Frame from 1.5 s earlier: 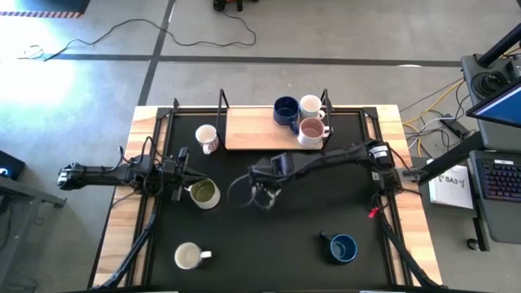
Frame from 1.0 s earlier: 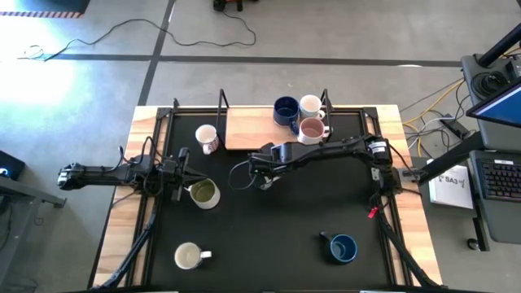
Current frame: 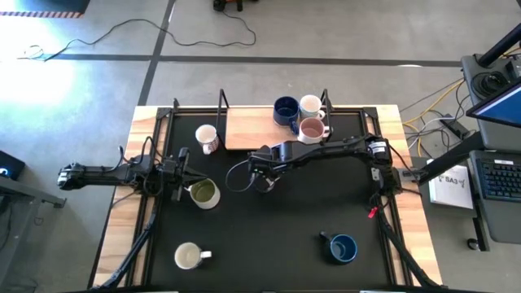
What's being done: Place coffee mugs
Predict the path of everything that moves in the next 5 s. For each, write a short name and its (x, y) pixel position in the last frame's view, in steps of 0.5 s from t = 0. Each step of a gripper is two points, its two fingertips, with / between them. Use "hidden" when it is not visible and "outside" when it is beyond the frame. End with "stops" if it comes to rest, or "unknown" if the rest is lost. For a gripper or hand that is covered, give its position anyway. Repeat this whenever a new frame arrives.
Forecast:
blue-striped white mug: (264, 181) (264, 181) (264, 181) (264, 181) (264, 181) (263, 182) (262, 184) (269, 177) (266, 161) stops
right gripper: (264, 183)/(274, 177) (263, 181)/(273, 176) (262, 179)/(272, 175) (262, 177)/(271, 175) (261, 178)/(268, 176) (261, 179)/(268, 177) (261, 180)/(267, 180) (269, 174)/(274, 174) (266, 159)/(271, 161) (265, 155)/(270, 158) (264, 154)/(272, 158)

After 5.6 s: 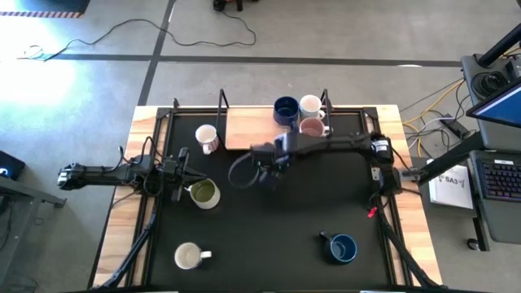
blue-striped white mug: hidden (266, 158) (266, 158) (266, 158) (266, 158) (266, 158) (269, 157) (278, 153) (286, 149) (277, 145) (274, 140)
right gripper: (266, 170)/(276, 172) (265, 174)/(276, 180) (269, 168)/(276, 179) (277, 161)/(276, 177) (283, 159)/(279, 176) (278, 157)/(269, 172) (278, 156)/(264, 169) (286, 152)/(269, 165) (294, 148)/(274, 161) (286, 143)/(265, 156) (284, 139)/(262, 150)

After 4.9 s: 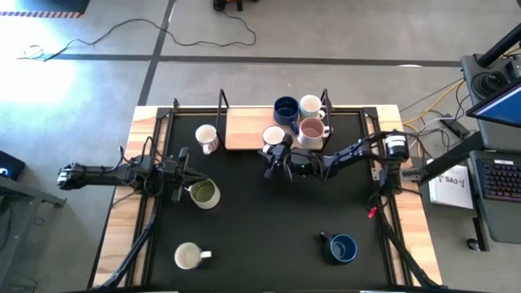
blue-striped white mug: (274, 141) (270, 138) (271, 134) (272, 131) stops
right gripper: (285, 139)/(262, 151) (282, 136)/(258, 147) (282, 133)/(259, 144) (283, 130)/(259, 141) (284, 128)/(258, 139) (285, 127)/(257, 140) (287, 128)/(258, 143) (285, 128)/(259, 144) (282, 127)/(261, 144) (279, 127)/(262, 143) (277, 128)/(264, 140)

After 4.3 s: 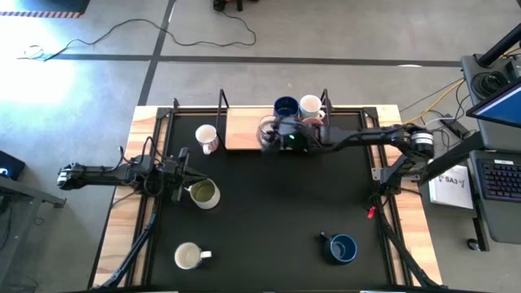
blue-striped white mug: (270, 129) (270, 129) (270, 129) (271, 129) (274, 130) (281, 130) (285, 131) (286, 131) hidden hidden (286, 131)
right gripper: (280, 127)/(261, 144) (278, 128)/(263, 141) (276, 129)/(265, 138) (275, 129)/(267, 136) (277, 130)/(271, 136) (284, 130)/(277, 137) (287, 132)/(281, 138) (288, 132)/(280, 138) (290, 132)/(281, 139) (292, 135)/(282, 143) (293, 148)/(288, 156)

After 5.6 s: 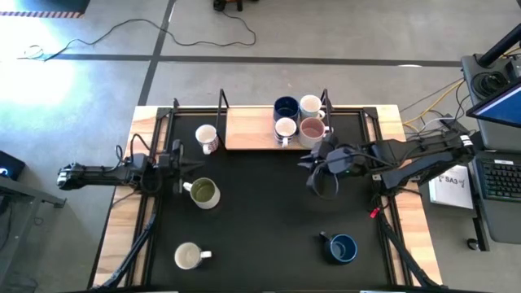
left gripper: (204, 163)/(204, 164) (203, 153)/(203, 155) (215, 161)/(215, 163) (212, 166)/(212, 168) (208, 164)/(208, 166) (201, 158)/(204, 161) (199, 154)/(211, 158) (199, 151)/(215, 154) (199, 148)/(219, 150) (199, 145)/(220, 146) (197, 143)/(217, 145)
right gripper: (300, 158)/(297, 164) (301, 158)/(298, 164) (305, 155)/(303, 162) (313, 152)/(309, 160) (315, 152)/(312, 160) (319, 153)/(316, 161) stops

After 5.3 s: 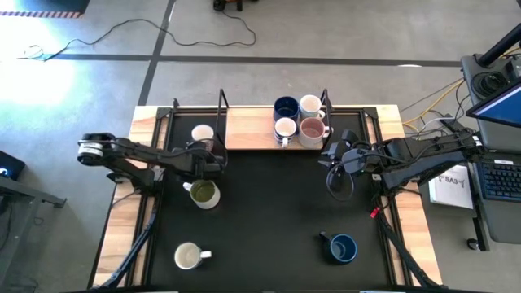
red-patterned white mug: (204, 138) (197, 140) (191, 141) (192, 137) (203, 135) (220, 140) (235, 139) (248, 139) (252, 136) (249, 129) (248, 126)
left gripper: (195, 142)/(215, 144) (189, 144)/(208, 146) (183, 145)/(202, 147) (183, 142)/(204, 144) (191, 140)/(214, 142) (208, 144)/(231, 149) (223, 142)/(245, 148) (236, 140)/(257, 147) (238, 136)/(263, 144) (231, 131)/(263, 138) (230, 128)/(264, 135)
right gripper: (321, 153)/(317, 161) (321, 153)/(317, 161) (321, 153)/(317, 161) (321, 152)/(318, 161) (328, 148)/(325, 156) (337, 144)/(334, 152) stops

